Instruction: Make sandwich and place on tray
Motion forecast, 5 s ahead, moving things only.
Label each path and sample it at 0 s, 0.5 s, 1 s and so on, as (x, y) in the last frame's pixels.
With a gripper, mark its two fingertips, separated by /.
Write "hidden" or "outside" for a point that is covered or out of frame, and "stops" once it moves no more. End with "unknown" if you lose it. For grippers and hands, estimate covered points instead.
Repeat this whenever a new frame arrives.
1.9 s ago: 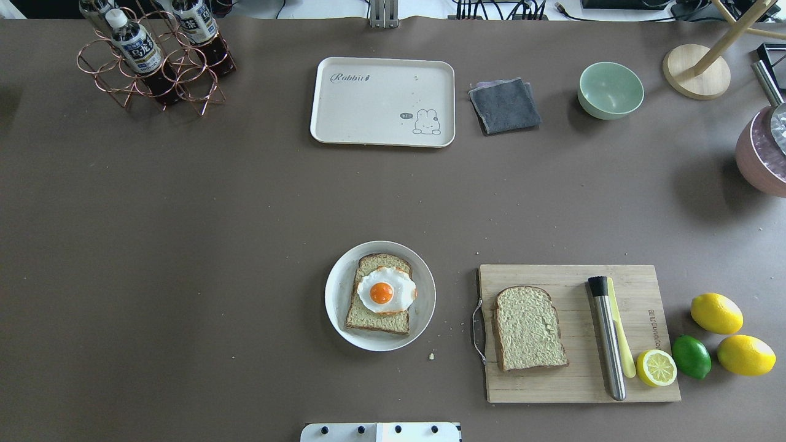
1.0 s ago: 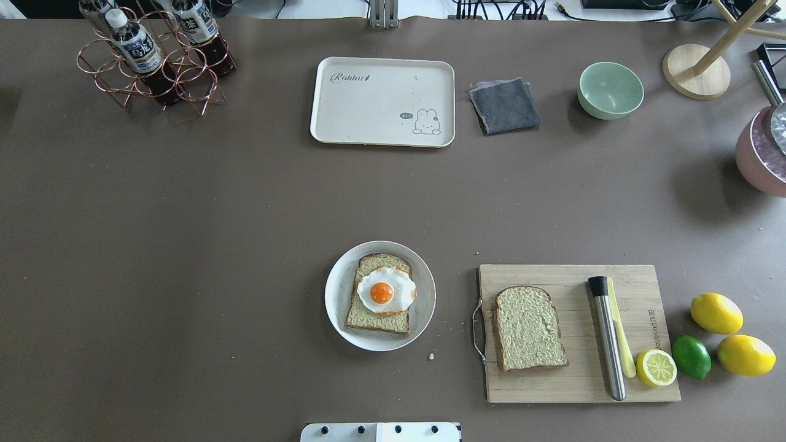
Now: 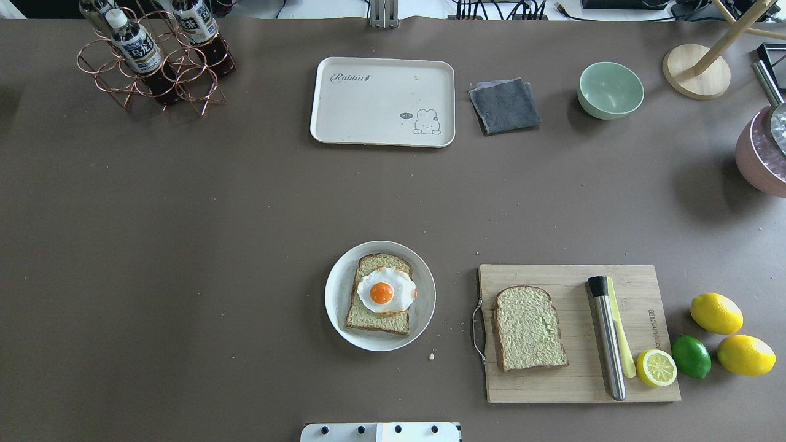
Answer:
robot's right gripper: outside outside outside (752, 234)/(784, 216) (675, 250)/(711, 239) (577, 270)/(617, 269) (547, 295)/(582, 294) (541, 307)/(569, 307) (541, 311)/(563, 311) (541, 316)/(563, 316) (541, 321)/(559, 321)

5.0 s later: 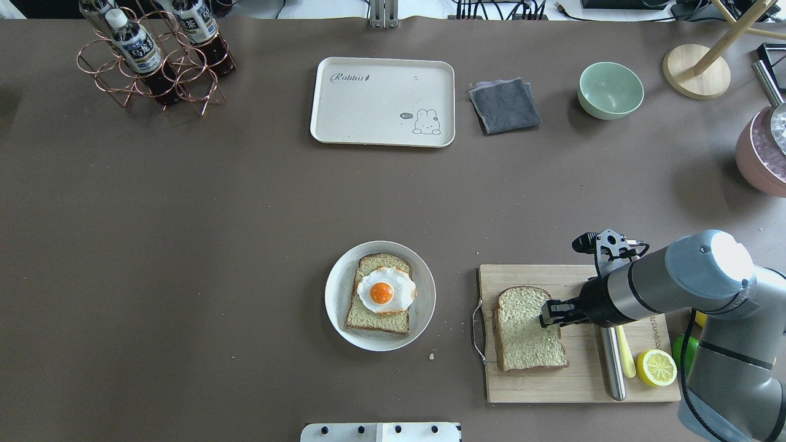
plain bread slice: (529, 329) (526, 324) (505, 309) (458, 299) (418, 299) (393, 297) (380, 293) stops
robot's left gripper: outside outside outside outside outside outside outside outside outside outside (50, 198)/(93, 196)
robot's right gripper: (541, 321)/(559, 321) (543, 317)/(547, 317) (526, 303)/(529, 303) (482, 292)/(485, 292) (440, 294)/(443, 295) (416, 292)/(419, 293) (404, 289)/(407, 289) (402, 288)/(406, 289) (392, 282)/(423, 288) (425, 260)/(466, 271) (476, 238)/(516, 252)

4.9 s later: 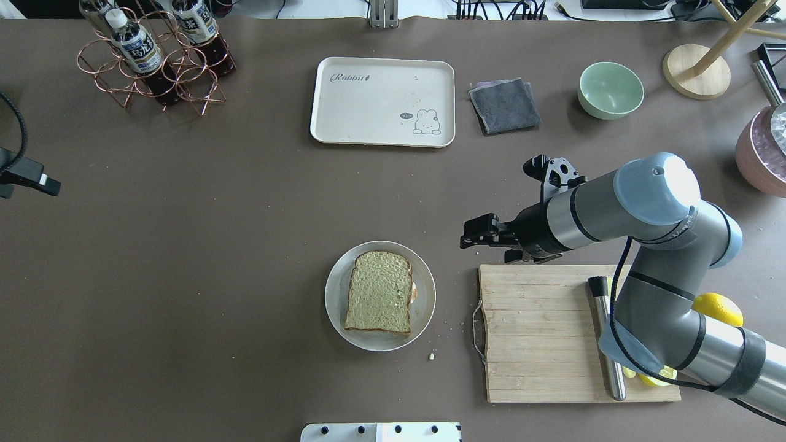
plain bread slice: (379, 292) (379, 292) (379, 292) (379, 292) (379, 292) (379, 292) (388, 282) (395, 264) (397, 193) (393, 122) (389, 89)
round white plate: (379, 296) (379, 296) (379, 296) (379, 296) (379, 296) (379, 296) (386, 286) (393, 269) (395, 197) (391, 128) (387, 94)
plain bread slice: hidden hidden hidden hidden hidden hidden hidden (395, 267) (397, 196) (393, 127) (389, 94)
fried egg: (386, 291) (386, 291) (386, 291) (386, 291) (386, 291) (386, 291) (393, 280) (400, 262) (401, 191) hidden hidden
robot's left gripper: (8, 194)/(52, 191) (144, 218)/(189, 216) (240, 259)/(285, 259) (285, 282)/(318, 284) (306, 287)/(335, 289) (318, 292)/(340, 293) (333, 292)/(335, 292) (341, 275)/(342, 275) (346, 208)/(348, 208) (340, 135)/(342, 134) (339, 102)/(340, 101)
robot's right gripper: (463, 244)/(503, 257) (520, 225)/(559, 237) (589, 216)/(628, 224) (652, 222)/(690, 226) (664, 228)/(702, 231) (665, 229)/(704, 232) (666, 229)/(704, 232) (666, 229)/(704, 232) (670, 231)/(708, 234) (675, 233)/(713, 236) (676, 234)/(715, 237)

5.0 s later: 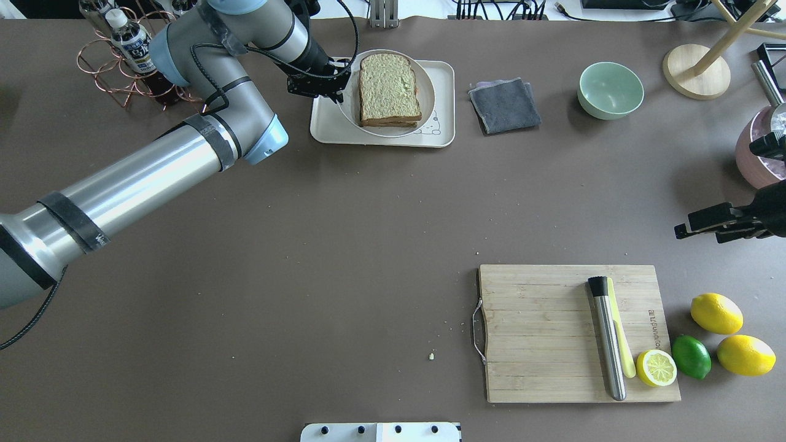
robot's left gripper: (339, 102)/(340, 101) (338, 95)/(339, 95) (341, 96)/(342, 96) (344, 101)/(345, 100) (336, 102)/(348, 99) (317, 105)/(340, 99) (244, 124)/(270, 123) (149, 127)/(179, 134) outside/(29, 154) outside outside
robot's right gripper: (676, 234)/(715, 237) (676, 234)/(715, 237) (673, 233)/(712, 237) (673, 233)/(711, 237) (674, 235)/(713, 239) (673, 237)/(711, 240) (681, 236)/(719, 236) (728, 223)/(767, 218) outside outside outside

